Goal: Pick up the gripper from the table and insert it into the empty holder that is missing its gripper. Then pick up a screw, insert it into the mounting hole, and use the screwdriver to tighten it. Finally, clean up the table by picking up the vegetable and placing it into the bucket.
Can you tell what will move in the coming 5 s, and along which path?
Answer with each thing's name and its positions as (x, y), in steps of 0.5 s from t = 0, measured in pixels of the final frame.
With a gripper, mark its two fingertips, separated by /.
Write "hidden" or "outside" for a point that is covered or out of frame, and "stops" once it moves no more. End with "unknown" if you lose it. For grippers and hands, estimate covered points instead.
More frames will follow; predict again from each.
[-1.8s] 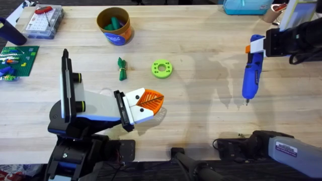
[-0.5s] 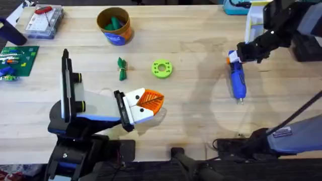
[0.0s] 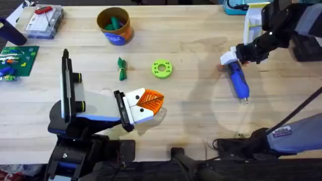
blue electric screwdriver: (237, 77) (236, 77) (236, 77) (237, 76) (238, 73) (242, 67) (243, 56) (232, 41) (210, 24) (189, 9) (168, 5)
robot's right gripper: (226, 64)/(242, 63) (225, 70)/(244, 69) (226, 71)/(245, 69) (232, 69)/(238, 68) (234, 68)/(236, 68) (237, 67)/(240, 66) (240, 46)/(243, 46) (233, 31)/(236, 30) outside outside outside

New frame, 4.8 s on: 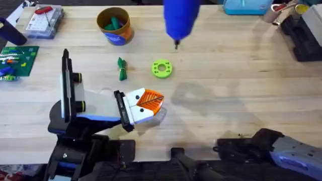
blue electric screwdriver: (182, 4) (148, 8) (115, 11) (111, 12) (113, 20) (118, 29) (114, 35) (114, 40) (115, 46) (115, 49) (114, 51)
robot's right gripper: outside outside outside outside outside outside (97, 23)/(98, 19) (99, 34)/(100, 30) (101, 43)/(102, 40) (105, 52)/(105, 48) (103, 53)/(104, 50)

